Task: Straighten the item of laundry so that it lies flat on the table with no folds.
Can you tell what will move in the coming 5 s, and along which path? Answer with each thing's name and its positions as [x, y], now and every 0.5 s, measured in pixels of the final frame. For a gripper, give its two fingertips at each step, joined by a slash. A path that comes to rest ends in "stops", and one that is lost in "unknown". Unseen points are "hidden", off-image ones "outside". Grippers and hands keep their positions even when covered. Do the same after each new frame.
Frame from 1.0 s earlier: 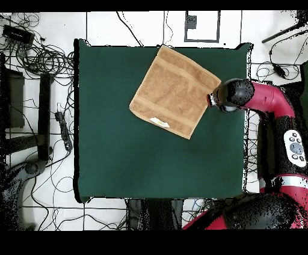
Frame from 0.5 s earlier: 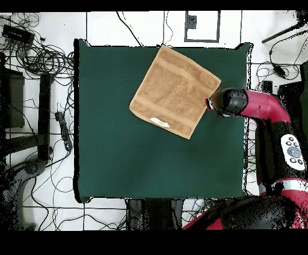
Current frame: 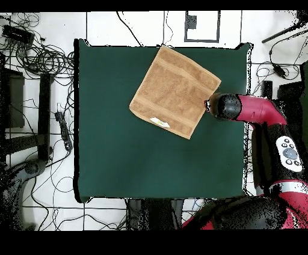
gripper: [210, 102]/[218, 99] [210, 102]/[218, 99] [210, 102]/[219, 99] [211, 103]/[220, 100] [214, 101]/[223, 99] [216, 98]/[225, 95] [214, 94]/[223, 91] [213, 93]/[222, 90] [208, 92]/[217, 90] [206, 89]/[215, 86] [209, 84]/[218, 81]

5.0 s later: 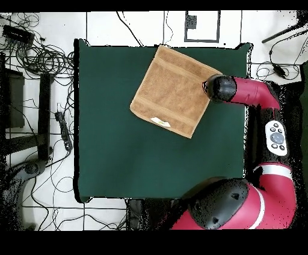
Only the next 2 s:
gripper: [209, 84]/[218, 81] [213, 79]/[222, 76] stops

